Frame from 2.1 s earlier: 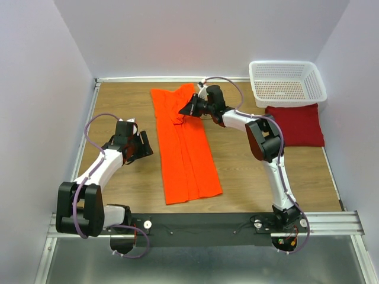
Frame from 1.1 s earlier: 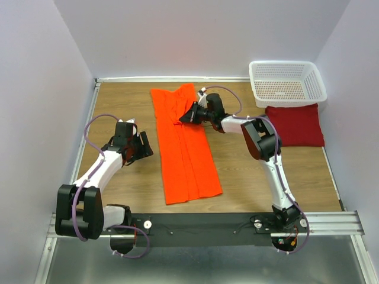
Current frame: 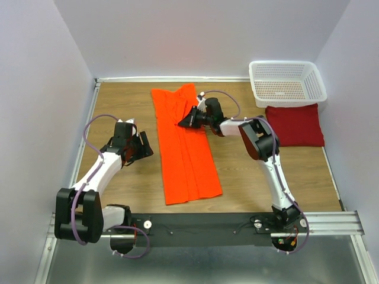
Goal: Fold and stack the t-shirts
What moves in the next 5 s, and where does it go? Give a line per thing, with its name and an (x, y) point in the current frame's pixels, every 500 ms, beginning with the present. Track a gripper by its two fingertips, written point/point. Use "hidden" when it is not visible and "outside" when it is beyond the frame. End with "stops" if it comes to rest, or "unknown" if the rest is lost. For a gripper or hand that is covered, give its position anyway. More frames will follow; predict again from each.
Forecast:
orange t-shirt: (185, 146) (185, 146) (185, 146) (185, 146) (185, 146) (185, 146) (185, 146) (185, 146) (183, 136) (183, 128) (182, 126)
robot's left gripper: (140, 156)/(153, 152) (140, 157)/(153, 153) (156, 173)/(169, 170) (163, 193)/(176, 189) (161, 198)/(173, 194) (164, 201)/(174, 198) (165, 203)/(173, 200) (171, 200)/(171, 200) (175, 177)/(175, 177) (166, 142)/(166, 142) (160, 135)/(160, 135)
robot's right gripper: (179, 125)/(179, 125) (187, 119)/(190, 119) (210, 152)/(222, 152) (222, 183)/(233, 182) (216, 190)/(226, 189) (218, 193)/(221, 192) (220, 192)/(220, 192) (220, 192)/(220, 192) (208, 170)/(208, 170) (203, 136)/(203, 136) (205, 130)/(205, 130)

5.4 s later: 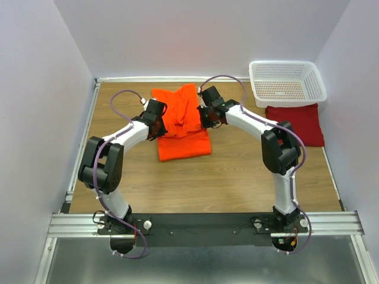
robot's left gripper: (161, 133)/(161, 133) (154, 135)/(167, 131) (161, 140)/(166, 139) (170, 154)/(172, 154) (170, 159)/(172, 159) (170, 147)/(172, 146) (167, 136)/(169, 135) (155, 119)/(158, 118) (161, 123)/(163, 122) (160, 125)/(161, 124) (154, 122)/(160, 120)
robot's right gripper: (203, 127)/(203, 127) (199, 128)/(207, 125) (188, 132)/(202, 123) (184, 135)/(197, 124) (187, 120)/(200, 110) (195, 113)/(211, 107) (197, 124)/(212, 119) (199, 126)/(213, 123) (200, 119)/(200, 119) (205, 122)/(205, 122) (198, 121)/(198, 121)

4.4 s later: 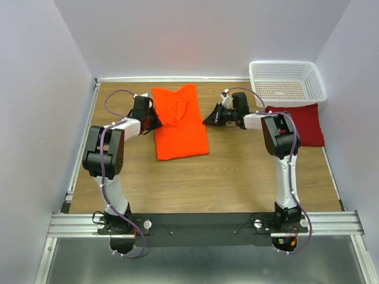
orange t-shirt: (180, 123) (180, 123) (180, 123) (181, 124) (181, 124) (181, 124) (181, 124) (186, 129) (195, 144) stops
robot's left gripper: (160, 125)/(161, 124) (154, 123)/(159, 121) (161, 153)/(164, 152) (160, 156)/(162, 156) (159, 158)/(161, 157) (157, 157)/(160, 156) (160, 143)/(164, 142) (170, 152)/(174, 152) (171, 169)/(183, 168) (161, 181)/(177, 177) (163, 182)/(177, 179)
robot's right gripper: (202, 123)/(202, 123) (202, 117)/(202, 117) (196, 148)/(196, 148) (200, 152)/(200, 152) (180, 153)/(180, 153) (184, 153)/(184, 153) (190, 134)/(193, 134) (203, 143)/(207, 142) (216, 160)/(228, 159) (226, 174)/(237, 173) (225, 174)/(233, 174)

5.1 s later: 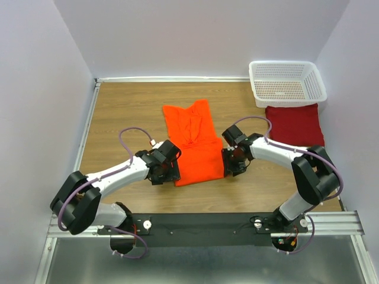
orange t-shirt: (195, 144) (195, 144) (195, 144) (195, 144) (195, 144) (195, 144) (199, 155) (203, 169) (203, 160) (194, 152) (194, 148)
robot's left gripper: (163, 182)/(178, 179) (166, 185)/(180, 182) (171, 185)/(183, 182) (176, 187)/(185, 184) (173, 187)/(183, 184) (176, 185)/(181, 183) (185, 181)/(185, 181) (189, 216)/(189, 216) (184, 171)/(184, 171) (169, 152)/(169, 152) (169, 143)/(169, 143)
robot's right gripper: (225, 175)/(233, 175) (227, 176)/(228, 176) (227, 176)/(227, 176) (226, 176)/(226, 176) (226, 176)/(226, 176) (225, 176)/(225, 176) (225, 175)/(225, 175) (238, 194)/(238, 194) (230, 155)/(230, 155) (207, 129)/(207, 129) (211, 136)/(211, 136)

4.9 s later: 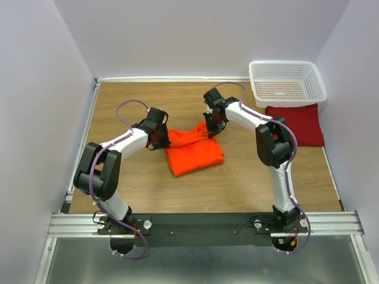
orange t-shirt: (194, 149) (194, 146) (195, 144) stops
robot's left gripper: (169, 146)/(169, 146) (170, 137)/(170, 137) (172, 136)/(172, 136) (168, 136)/(176, 135) (157, 125)/(171, 123) (151, 138)/(166, 135) (154, 140)/(170, 138) (160, 126)/(176, 128) (164, 126)/(177, 131) (169, 127)/(179, 132) (174, 131)/(175, 131)
robot's right gripper: (210, 137)/(210, 137) (214, 133)/(214, 133) (217, 133)/(217, 133) (218, 133)/(221, 133) (201, 125)/(207, 123) (199, 133)/(203, 132) (212, 119)/(219, 119) (212, 125)/(220, 123) (211, 129)/(216, 128) (212, 130)/(215, 129) (213, 129)/(213, 129)

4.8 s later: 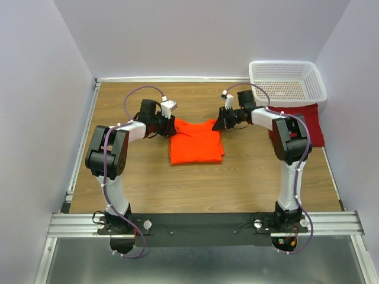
orange t-shirt: (196, 143) (196, 138) (197, 135) (200, 134) (201, 134) (201, 134) (200, 132) (200, 131) (201, 131) (198, 133) (193, 136)
robot's left gripper: (172, 130)/(176, 132) (174, 125)/(174, 125) (179, 116)/(179, 116) (182, 118)/(182, 118) (172, 116)/(183, 120) (177, 106)/(183, 108) (186, 118)/(188, 119) (178, 117)/(189, 116) (184, 133)/(186, 133) (181, 146)/(181, 146) (177, 151)/(177, 151)
robot's right gripper: (213, 129)/(213, 129) (213, 126)/(213, 126) (218, 123)/(218, 123) (222, 127)/(222, 127) (222, 114)/(230, 114) (217, 116)/(220, 116) (215, 123)/(219, 123) (214, 113)/(219, 114) (198, 139)/(200, 140) (203, 148)/(204, 149) (210, 151)/(211, 152)

